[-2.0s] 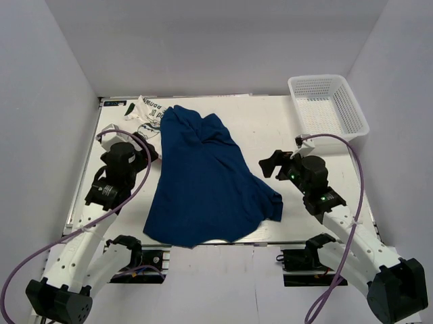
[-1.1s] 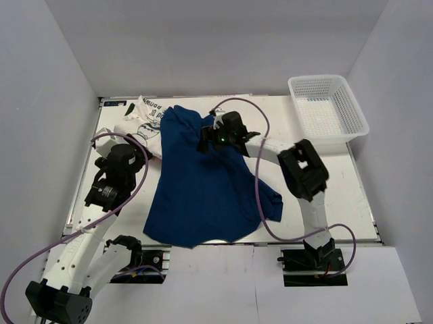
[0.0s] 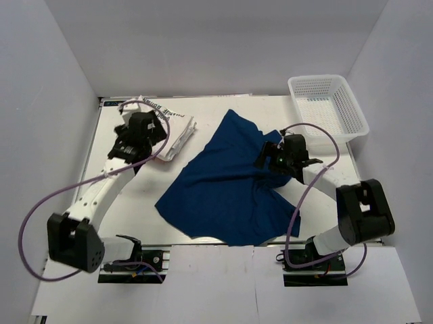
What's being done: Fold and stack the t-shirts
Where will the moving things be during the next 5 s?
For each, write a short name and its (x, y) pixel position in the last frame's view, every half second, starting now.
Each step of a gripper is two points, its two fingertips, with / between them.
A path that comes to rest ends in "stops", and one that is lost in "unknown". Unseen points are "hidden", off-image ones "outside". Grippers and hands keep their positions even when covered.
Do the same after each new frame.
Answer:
stack of folded shirts with white printed top: (158, 132) (158, 132) (144, 124) (131, 117) (129, 117) (131, 116) (130, 116) (127, 113) stops
robot's left gripper: (137, 139)/(159, 129) (151, 122)/(172, 125) (142, 116)/(162, 116) (121, 101)/(141, 104) (120, 98)/(139, 101) (99, 91)/(119, 80) (113, 131)/(127, 117) (106, 121)/(123, 111) (101, 116)/(120, 108) (95, 92)/(115, 79) (149, 162)/(165, 150)
robot's right gripper: (254, 164)/(270, 167) (245, 159)/(260, 159) (245, 159)/(261, 159) (244, 157)/(260, 157) (242, 154)/(258, 155) (245, 164)/(261, 164) (246, 164)/(262, 163) (247, 163)/(264, 163) (247, 164)/(264, 163) (249, 144)/(268, 145) (249, 148)/(268, 150)

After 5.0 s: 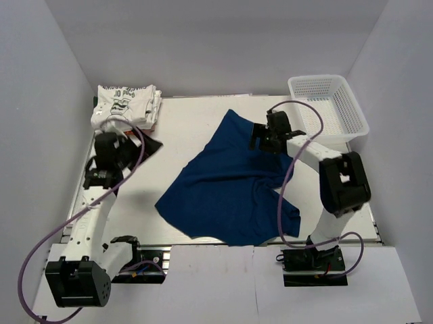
dark blue t-shirt: (231, 188) (231, 188) (237, 187) (230, 182) (231, 183) (233, 183) (227, 166) (220, 123) (213, 162) (217, 178) (218, 173)
robot's left gripper: (146, 156)/(161, 143) (175, 201)/(192, 190) (179, 166)/(197, 155) (165, 151)/(184, 144) (148, 161)/(166, 151) (170, 145)/(171, 145) (170, 118)/(170, 118) (120, 98)/(120, 98) (103, 98)/(103, 98) (151, 134)/(170, 126) (155, 142)/(174, 135)
robot's right gripper: (250, 147)/(268, 150) (249, 149)/(267, 154) (265, 181)/(283, 189) (272, 169)/(292, 176) (273, 143)/(292, 148) (271, 140)/(282, 144) (285, 136)/(285, 136) (325, 111)/(325, 111) (336, 107)/(336, 107) (270, 142)/(290, 145) (266, 144)/(286, 146)

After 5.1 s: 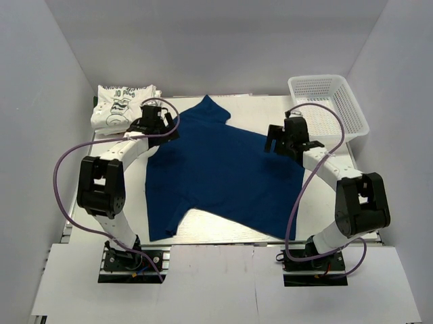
dark blue t-shirt: (219, 172) (219, 172) (219, 161) (223, 147) (223, 147) (223, 147) (223, 147) (223, 147) (222, 150) (221, 154) (226, 148)
robot's left gripper: (156, 143)/(176, 135) (169, 142)/(187, 136) (164, 140)/(182, 131) (167, 129)/(184, 120) (159, 182)/(178, 170) (168, 225)/(184, 215) (179, 220)/(179, 220) (171, 218)/(171, 218) (175, 217)/(175, 217) (179, 225)/(179, 225) (192, 179)/(192, 179)
robot's right gripper: (266, 146)/(286, 149) (262, 160)/(281, 163) (256, 134)/(275, 137) (257, 129)/(275, 129) (260, 144)/(279, 144) (270, 164)/(290, 170) (278, 176)/(297, 184) (288, 184)/(307, 195) (293, 184)/(299, 188) (298, 193)/(298, 193) (293, 176)/(293, 176)

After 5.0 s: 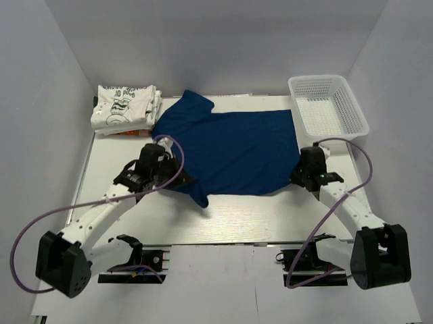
dark blue t-shirt: (226, 148) (225, 141) (224, 138) (224, 138) (222, 145) (218, 167) (217, 182) stops
robot's left gripper: (192, 179)/(192, 179) (185, 128)/(185, 128) (177, 105)/(186, 103) (171, 123)/(191, 119) (170, 147)/(189, 142) (162, 190)/(182, 181) (160, 169)/(180, 159) (171, 120)/(190, 115) (169, 122)/(188, 119) (177, 126)/(185, 125) (181, 132)/(181, 132)
robot's right gripper: (293, 176)/(293, 176) (294, 149)/(294, 149) (289, 127)/(295, 130) (268, 133)/(288, 137) (257, 148)/(275, 151) (261, 181)/(279, 186) (263, 179)/(283, 184) (265, 148)/(285, 154) (270, 147)/(289, 153) (272, 141)/(290, 150) (276, 142)/(284, 146)

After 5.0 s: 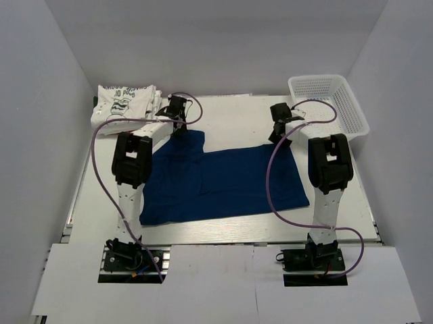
dark blue t-shirt: (217, 182) (218, 183) (222, 185) (223, 191) stops
robot's left gripper: (181, 132)/(181, 132) (182, 131)/(182, 131) (177, 146)/(177, 146) (171, 168)/(171, 168) (167, 210)/(181, 204) (167, 193)/(188, 186) (170, 190)/(191, 184) (192, 187)/(192, 187) (182, 189)/(193, 187) (167, 191)/(181, 188) (178, 187)/(178, 187)
robot's right gripper: (276, 142)/(284, 146) (283, 149)/(283, 149) (285, 154)/(285, 154) (289, 156)/(289, 156) (282, 171)/(299, 179) (274, 164)/(294, 170) (257, 171)/(276, 175) (258, 171)/(277, 175) (260, 172)/(279, 176) stops

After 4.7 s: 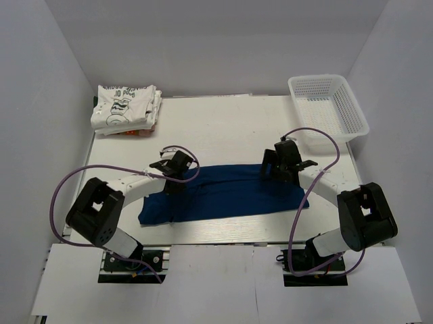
dark blue t-shirt: (224, 194) (224, 194) (224, 194) (224, 194) (224, 193) (230, 174) (233, 162) stops
robot's left gripper: (175, 190)/(176, 189) (186, 186)/(186, 186) (202, 197)/(209, 197) (191, 195)/(213, 195) (167, 192)/(187, 184) (205, 121)/(223, 116) (230, 111)/(244, 107) (228, 108)/(244, 105) (203, 155)/(222, 155) (202, 217)/(220, 218) (217, 225)/(217, 225)
robot's right gripper: (262, 172)/(282, 176) (263, 172)/(282, 176) (263, 172)/(282, 176) (264, 171)/(284, 175) (261, 171)/(281, 175) (239, 201)/(257, 198) (228, 239)/(239, 225) (232, 217)/(249, 206) (255, 215)/(276, 214) (253, 217)/(271, 217) (257, 218)/(260, 218)

